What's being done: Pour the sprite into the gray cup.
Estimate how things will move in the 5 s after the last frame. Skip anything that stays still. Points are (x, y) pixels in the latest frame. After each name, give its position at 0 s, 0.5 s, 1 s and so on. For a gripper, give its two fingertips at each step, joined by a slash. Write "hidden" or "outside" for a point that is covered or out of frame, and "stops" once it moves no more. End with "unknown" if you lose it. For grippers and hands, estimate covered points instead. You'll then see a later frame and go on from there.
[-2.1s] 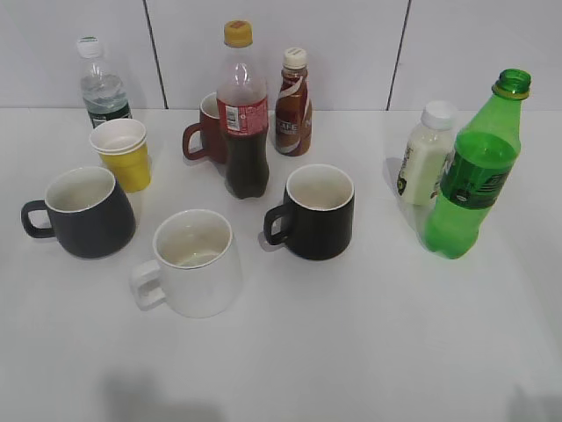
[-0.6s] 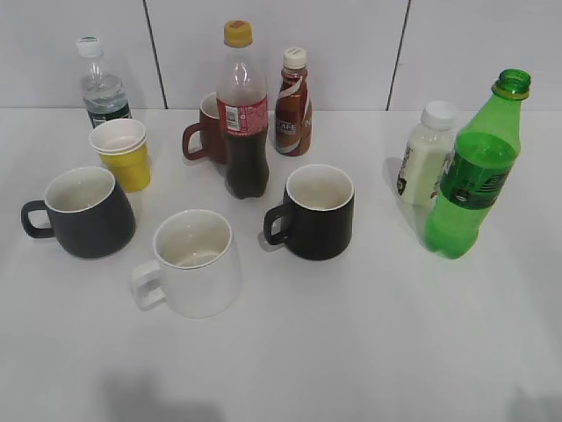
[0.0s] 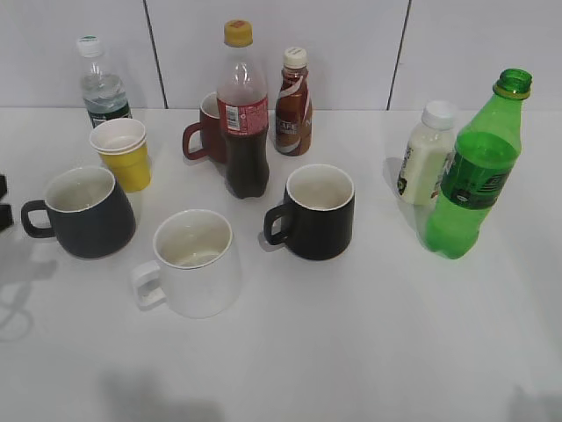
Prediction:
gray mug: (84, 213) (84, 213) (85, 213) (88, 210) (92, 210) (95, 212) (99, 214) (71, 167) (45, 120) (42, 109) (42, 109)
robot's left gripper: outside (8, 228)/(36, 230) (16, 231)/(43, 233) (26, 212)/(47, 213) (37, 204)/(54, 205) (52, 206)/(63, 207) (54, 204)/(59, 205) (10, 145)/(16, 146) outside outside outside
robot's right gripper: outside outside outside outside outside outside outside outside/(551, 55) (509, 219)/outside (503, 229)/outside (492, 235)/(550, 234)

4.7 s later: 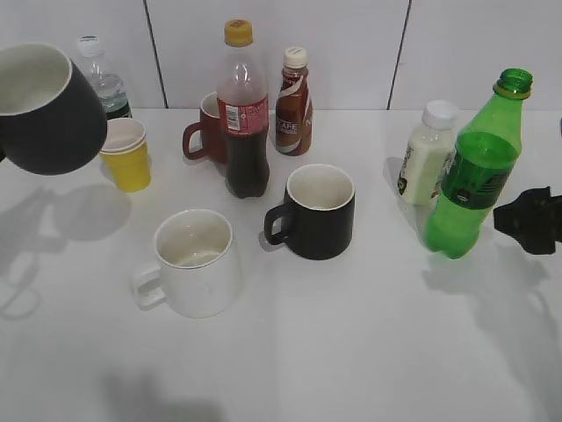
gray mug: (42, 109) (42, 110) (45, 112) (47, 115) (49, 118) (52, 121) (89, 138) (195, 164) (285, 165) (308, 160) (316, 156)
green Sprite bottle: (477, 168) (477, 168) (477, 168) (477, 168) (477, 168) (477, 168) (469, 166) (462, 125) (456, 82) (458, 63) (463, 52)
robot's left gripper: outside outside outside outside outside outside (31, 101)/(37, 102) (152, 134)/(157, 137) (245, 120)/(250, 123) (271, 121)/(276, 124) (271, 113)/(276, 116)
robot's right gripper: (506, 220)/outside (434, 285)/(486, 274) (473, 314)/(531, 306) (442, 264)/(494, 263) (461, 224)/(516, 221) (448, 208)/(501, 206) (443, 190)/(472, 190) (450, 173)/(480, 156) (453, 104)/(478, 72) (459, 89)/(479, 54) (469, 69)/(486, 32)

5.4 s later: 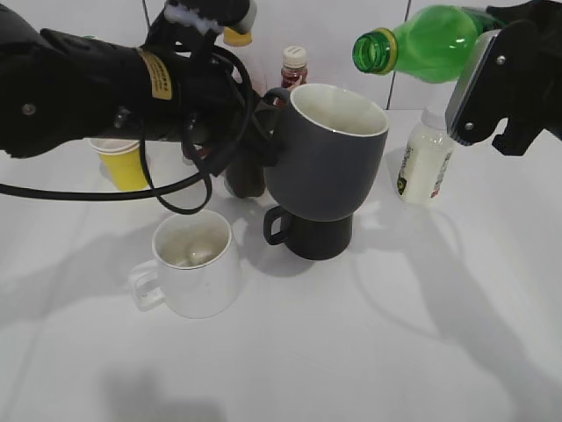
gray mug: (321, 152) (321, 152) (321, 152) (298, 147) (179, 119) (83, 112) (77, 181) (83, 209) (83, 215) stops
green Sprite bottle: (466, 43) (467, 36) (467, 36) (472, 41) (496, 71) (518, 97) (531, 108) (529, 109) (529, 109) (527, 132) (506, 171)
robot's left gripper: (271, 114)/(276, 117) (271, 114)/(276, 117) (271, 114)/(276, 117) (271, 114)/(276, 117) (224, 77)/(229, 78) (2, 124)/(8, 124) (24, 179)/(29, 179) (30, 205)/(36, 205) (25, 214)/(36, 214) (7, 226)/(26, 227) outside/(14, 185)
robot's right gripper: (482, 51)/(499, 12) (488, 40)/(503, 1) (488, 40)/(503, 1) (486, 42)/(504, 3) (462, 101)/(494, 80) (510, 141)/(544, 137) (508, 138)/(542, 134) (507, 139)/(541, 134) (507, 139)/(541, 134) (506, 148)/(539, 146) (473, 208)/(502, 207)

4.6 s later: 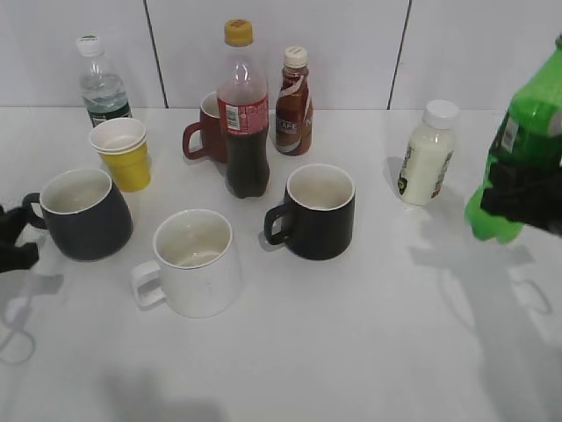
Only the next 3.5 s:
green Sprite bottle: (526, 141) (499, 181) (492, 183) stops
robot's left gripper: (1, 216)/(20, 216) outside/(10, 179) outside outside stops
robot's right gripper: (501, 172)/(533, 171) (472, 213)/(501, 211) (464, 175)/(520, 170) outside outside stops

